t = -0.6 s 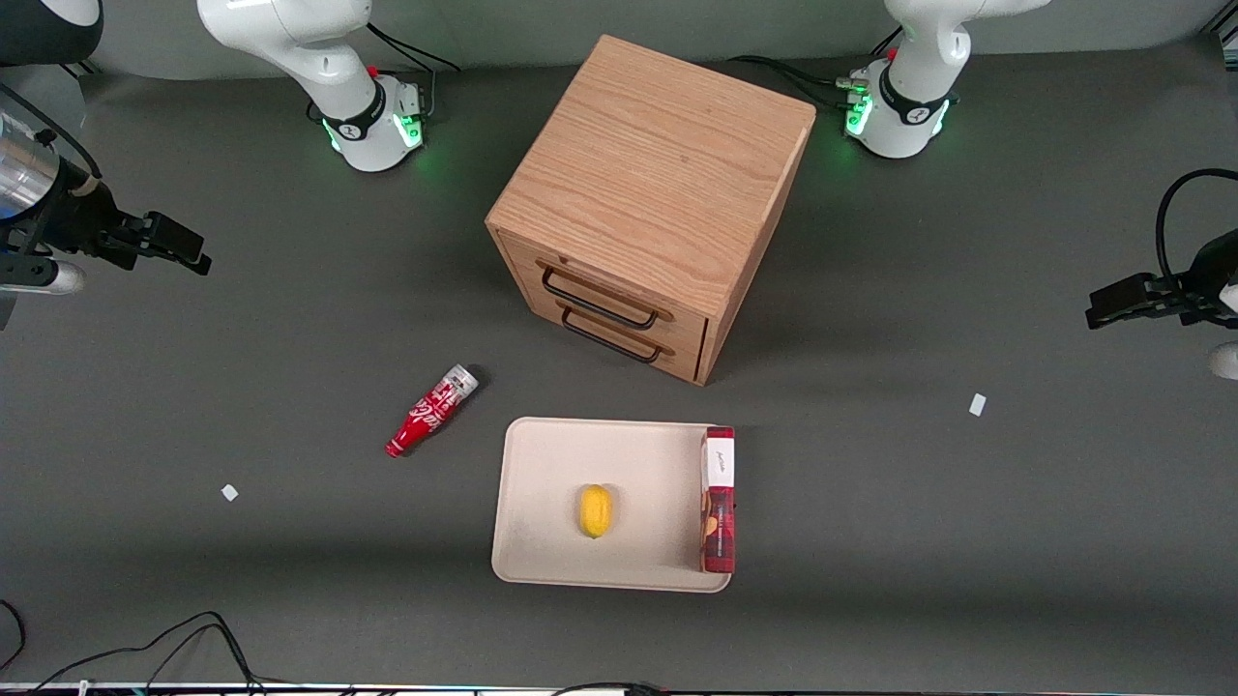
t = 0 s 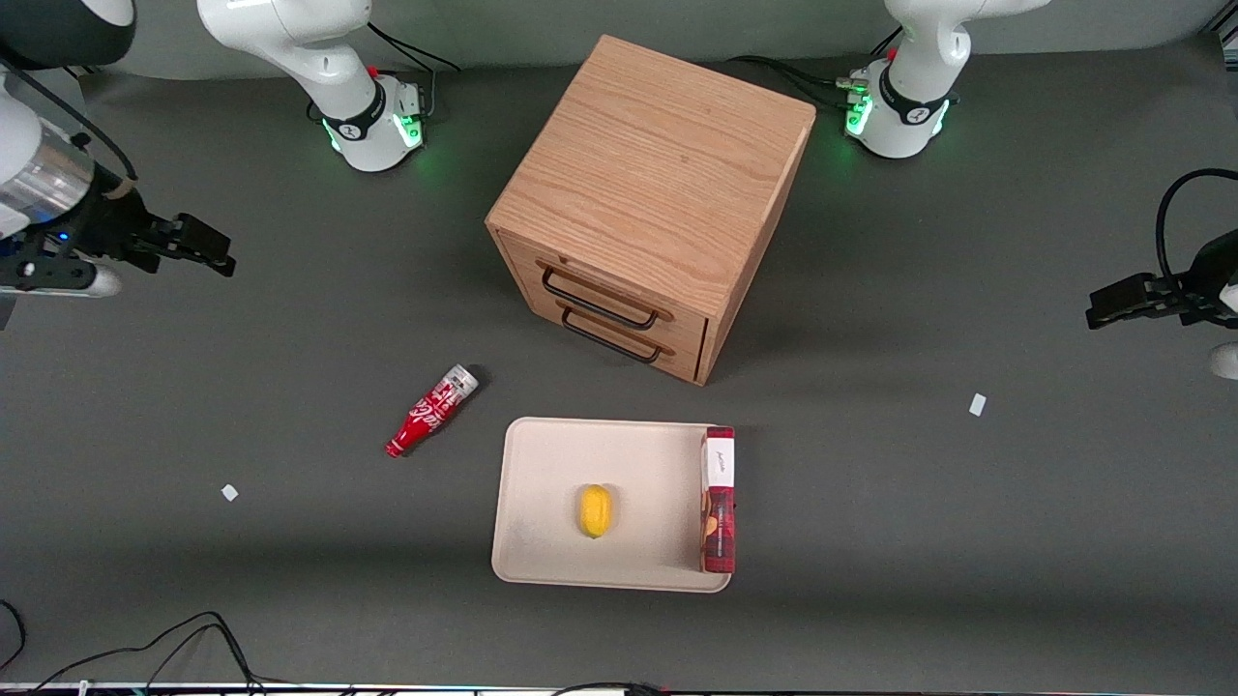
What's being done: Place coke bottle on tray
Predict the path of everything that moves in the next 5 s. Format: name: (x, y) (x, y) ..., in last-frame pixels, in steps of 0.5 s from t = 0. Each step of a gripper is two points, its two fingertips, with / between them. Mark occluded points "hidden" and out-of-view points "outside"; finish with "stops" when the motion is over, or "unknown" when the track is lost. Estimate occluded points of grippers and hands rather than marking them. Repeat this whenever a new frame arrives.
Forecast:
red coke bottle: (431, 410) (431, 410) (431, 410) (431, 410) (431, 410) (430, 415) (418, 427) (385, 438) (406, 447) (483, 482) (513, 503)
gripper: (162, 267)/(231, 271) (276, 307)/(336, 326) (361, 339)/(407, 365) (400, 382)/(439, 408) (419, 396)/(456, 421) (431, 404)/(452, 419) (419, 415)/(442, 429) (367, 425)/(398, 436) (399, 431)/(436, 432) (473, 474)/(506, 472) (499, 497)/(530, 494)

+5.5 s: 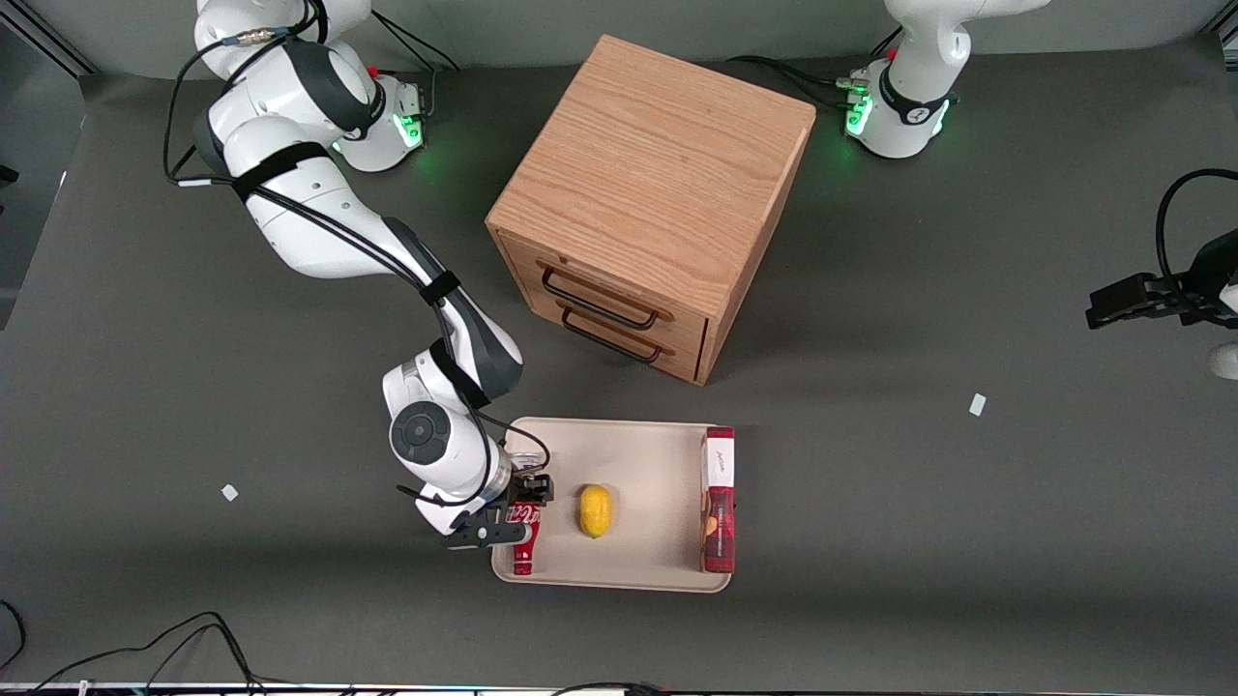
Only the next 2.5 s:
gripper: (508, 506)/(542, 502) (494, 510)/(545, 506) (414, 506)/(472, 501) (290, 442)/(353, 443) (208, 327)/(274, 329) (171, 270)/(239, 273)

